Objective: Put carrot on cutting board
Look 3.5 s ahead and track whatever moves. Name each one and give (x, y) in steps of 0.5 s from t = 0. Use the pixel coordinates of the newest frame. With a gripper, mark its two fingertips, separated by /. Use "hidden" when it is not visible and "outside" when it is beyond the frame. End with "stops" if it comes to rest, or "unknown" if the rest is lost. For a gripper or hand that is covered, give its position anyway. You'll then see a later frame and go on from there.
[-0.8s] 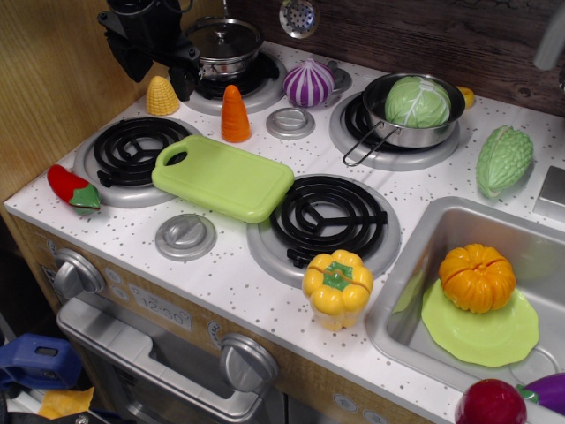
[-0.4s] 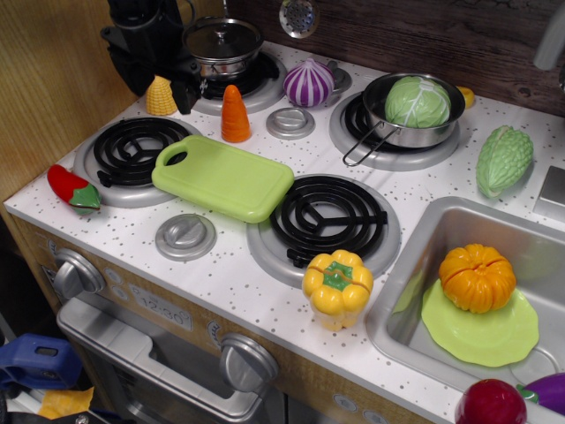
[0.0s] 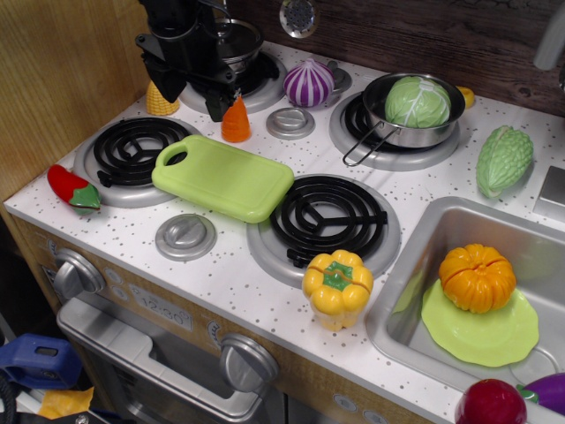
orange toy carrot: (235, 116) (235, 116) (232, 116) (222, 108) (216, 92) (227, 127) (234, 143) (236, 148)
black robot gripper: (171, 102)/(217, 121) (194, 104)/(238, 122) (209, 107)/(247, 122) (208, 101)/(238, 114) (201, 86)/(235, 99) (209, 120)/(246, 131) (210, 135)/(260, 149) (209, 140)/(266, 155)

